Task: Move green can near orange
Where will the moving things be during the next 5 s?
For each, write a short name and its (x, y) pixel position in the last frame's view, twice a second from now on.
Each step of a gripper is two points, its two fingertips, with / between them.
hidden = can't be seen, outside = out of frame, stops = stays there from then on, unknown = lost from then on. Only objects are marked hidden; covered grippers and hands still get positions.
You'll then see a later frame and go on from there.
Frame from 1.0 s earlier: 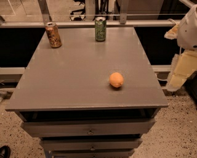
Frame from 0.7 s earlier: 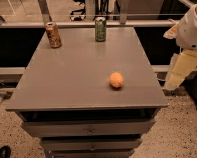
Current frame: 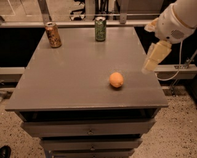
green can: (100, 29) (100, 29) (100, 29) (100, 29) (100, 29) (100, 29) (100, 29) (100, 29) (100, 29) (102, 28) (103, 24)
robot gripper: (145, 72)/(146, 28) (125, 53)/(131, 16) (110, 43)/(122, 9) (107, 42)/(122, 9) (101, 41)/(117, 12) (94, 40)/(111, 16) (88, 36)/(106, 18) (88, 34)/(105, 17) (93, 31)/(101, 23) (96, 28)/(102, 23) (98, 25)/(103, 19)

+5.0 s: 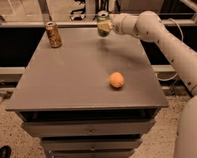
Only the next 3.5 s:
green can: (103, 24) (112, 30) (123, 41) (131, 49) (131, 53) (130, 57) (131, 59) (131, 59)
robot gripper: (98, 25)/(103, 19) (107, 31)/(112, 24) (119, 42)/(123, 34) (126, 50)/(130, 42) (125, 54)/(130, 46) (125, 58)/(129, 50) (125, 63)/(133, 49) (134, 68)/(144, 48)

